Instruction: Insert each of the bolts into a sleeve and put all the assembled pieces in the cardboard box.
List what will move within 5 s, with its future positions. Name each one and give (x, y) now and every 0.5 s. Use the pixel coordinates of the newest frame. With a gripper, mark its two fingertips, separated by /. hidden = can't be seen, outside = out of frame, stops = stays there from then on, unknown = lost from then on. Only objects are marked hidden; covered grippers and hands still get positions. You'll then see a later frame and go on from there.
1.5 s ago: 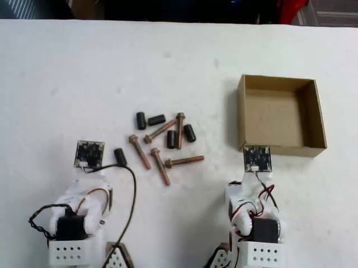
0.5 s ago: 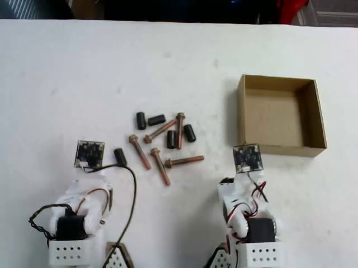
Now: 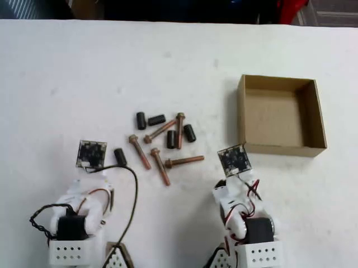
right gripper: (221, 182)/(226, 180) (225, 181)/(230, 179) (228, 179)/(233, 178) (243, 172)/(248, 170) (249, 158)/(255, 156) (214, 143)/(223, 138) (198, 139)/(209, 134) (190, 137)/(203, 133) (183, 136)/(197, 132) (182, 136)/(194, 133) (185, 138)/(195, 135)

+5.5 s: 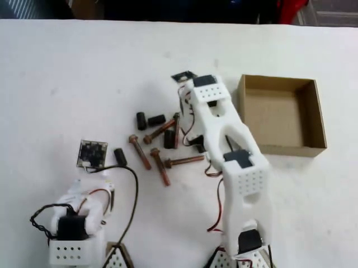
black sleeve: (200, 145) (208, 126) hidden hidden hidden hidden hidden hidden hidden hidden hidden
left gripper: (97, 189)/(102, 190) (97, 189)/(102, 190) (96, 186)/(100, 188) (97, 177)/(101, 179) (96, 172)/(100, 175) (93, 164)/(96, 167) (85, 157)/(89, 159) (95, 154)/(102, 155) (109, 150)/(120, 150) (121, 147)/(135, 147) (124, 146)/(136, 147)
right gripper: (195, 145)/(204, 142) (203, 126)/(213, 123) (217, 125)/(227, 121) (210, 137)/(220, 133) (216, 146)/(226, 142) (217, 153)/(228, 149) (217, 156)/(227, 152) stops

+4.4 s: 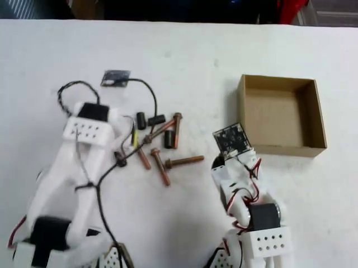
copper-colored bolt: (140, 152) (139, 152) (139, 153) (138, 153) (136, 153) (128, 151) (123, 140) hidden hidden hidden hidden
left gripper: (121, 147)/(134, 147) (124, 146)/(136, 147) (127, 145)/(138, 146) (130, 144)/(139, 146) (131, 144)/(138, 146) (127, 142)/(134, 144) (118, 127)/(126, 129) (104, 125)/(112, 126) (89, 122)/(97, 124) (92, 124)/(100, 126) (91, 114)/(100, 117)
right gripper: (217, 157)/(227, 153) (217, 157)/(227, 153) (217, 157)/(227, 153) (217, 157)/(227, 154) (217, 157)/(227, 154) (217, 157)/(227, 154) (213, 156)/(223, 152) (190, 152)/(201, 146) (168, 147)/(178, 140) stops

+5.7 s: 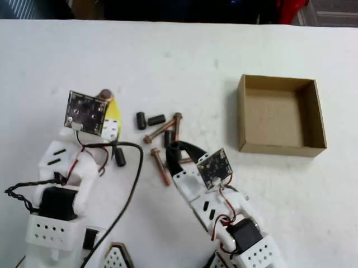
black sleeve: (175, 150) (175, 152) (173, 154) (170, 156) (169, 155) (169, 149) (170, 143) (171, 141) stops
copper-colored bolt: (106, 97) (123, 93) (128, 92) (133, 91) (139, 92) (145, 93) (152, 94) (154, 97) (155, 100) (158, 104) (161, 108)
left gripper: (102, 95)/(112, 97) (118, 85)/(130, 89) (123, 84)/(135, 88) (128, 83)/(140, 88) (133, 83)/(146, 88) (140, 87)/(153, 90) (147, 90)/(161, 92) (149, 93)/(163, 96) (150, 96)/(164, 100) (153, 101)/(167, 104) (156, 106)/(170, 109)
right gripper: (168, 149)/(179, 142) (168, 150)/(179, 143) (165, 152)/(177, 145) (162, 154)/(175, 147) (161, 154)/(174, 146) (161, 148)/(175, 141) (162, 143)/(176, 135) (163, 141)/(176, 133) stops

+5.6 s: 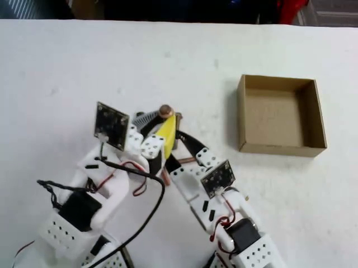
black sleeve: (172, 140) (172, 140) (171, 139) hidden hidden (200, 145) (220, 138) (238, 125) hidden hidden hidden
copper-colored bolt: (165, 113) (165, 122) (166, 124) (174, 150) (187, 145) (199, 141) (220, 135) (245, 112) (257, 102) hidden hidden
left gripper: (160, 111)/(174, 114) (160, 120)/(174, 124) (161, 122)/(197, 135) (153, 114)/(187, 127) (114, 113)/(136, 119) (74, 111)/(84, 112) (78, 131)/(82, 132) (84, 139)/(88, 140) (87, 145)/(92, 146) (89, 147)/(94, 148) (89, 147)/(94, 148)
right gripper: (164, 141)/(177, 132) (164, 141)/(177, 132) (164, 140)/(177, 131) (164, 140)/(177, 131) (178, 140)/(191, 133) (192, 140)/(205, 134) (211, 132)/(225, 126) (238, 113)/(251, 110) (252, 104)/(264, 102) (251, 106)/(262, 105) (248, 112)/(262, 111)

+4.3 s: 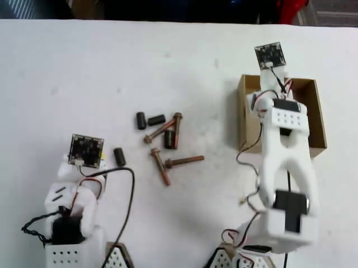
left gripper: (89, 147)/(94, 148) (89, 147)/(94, 148) (89, 147)/(94, 148) (90, 147)/(95, 148) (91, 147)/(95, 148) (91, 147)/(95, 148) (83, 148)/(87, 148) (71, 150)/(76, 149) (62, 155)/(66, 154) (55, 158)/(59, 157) (36, 164)/(41, 162)
right gripper: (253, 102)/(264, 101) (248, 112)/(259, 111) (247, 112)/(266, 111) (254, 101)/(272, 99) (234, 107)/(250, 103) (206, 119)/(220, 111) (189, 133)/(200, 125) (181, 138)/(193, 130) (163, 130)/(175, 122) (138, 132)/(149, 123) (126, 131)/(138, 122)

